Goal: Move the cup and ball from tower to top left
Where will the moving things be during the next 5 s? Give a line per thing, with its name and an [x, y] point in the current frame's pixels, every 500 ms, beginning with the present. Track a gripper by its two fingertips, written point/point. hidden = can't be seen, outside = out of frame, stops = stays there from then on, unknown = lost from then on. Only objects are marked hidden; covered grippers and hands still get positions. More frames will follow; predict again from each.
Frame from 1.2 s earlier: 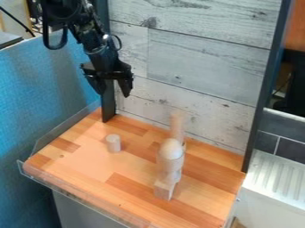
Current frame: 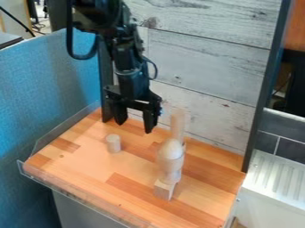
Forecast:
wooden cup with ball: [170, 161] [170, 161] [170, 161] [170, 161] [169, 161] [168, 160] [160, 153] [141, 141] [123, 131] [115, 125] [115, 124]
black robot gripper: [120, 125]/[148, 133] [129, 128]/[158, 137] [139, 130]/[169, 140] [145, 139]/[175, 150] [148, 149]/[178, 160] [151, 152]/[180, 162] [144, 147]/[172, 153] [124, 137]/[152, 140] [107, 128]/[134, 129] [100, 124]/[127, 124] [100, 123]/[126, 124]

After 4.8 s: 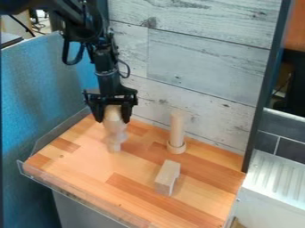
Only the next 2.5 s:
black robot gripper: [100, 122]/[126, 123] [99, 122]/[126, 123] [98, 121]/[125, 122] [97, 122]/[123, 122] [93, 122]/[120, 122] [94, 122]/[120, 122]

